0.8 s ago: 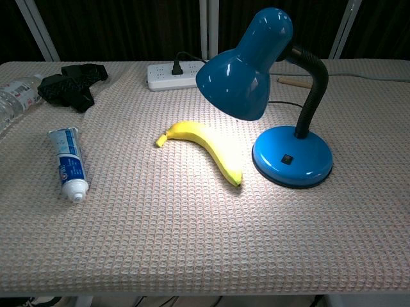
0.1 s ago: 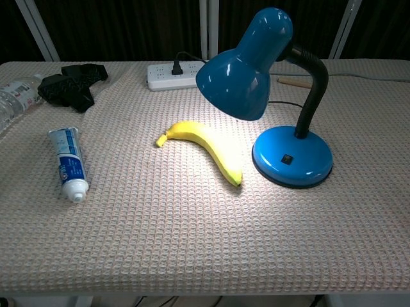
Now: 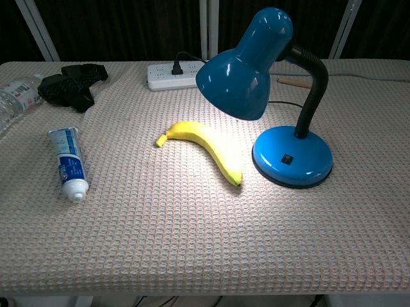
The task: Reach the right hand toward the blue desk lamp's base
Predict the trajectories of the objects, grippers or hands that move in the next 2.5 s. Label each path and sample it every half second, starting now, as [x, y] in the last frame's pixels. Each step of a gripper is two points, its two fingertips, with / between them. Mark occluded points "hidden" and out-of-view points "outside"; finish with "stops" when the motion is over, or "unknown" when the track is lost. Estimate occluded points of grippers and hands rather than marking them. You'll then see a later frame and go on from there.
right gripper: outside [403, 114]/[409, 157] [321, 152]/[360, 190] [285, 159]/[327, 192] stops

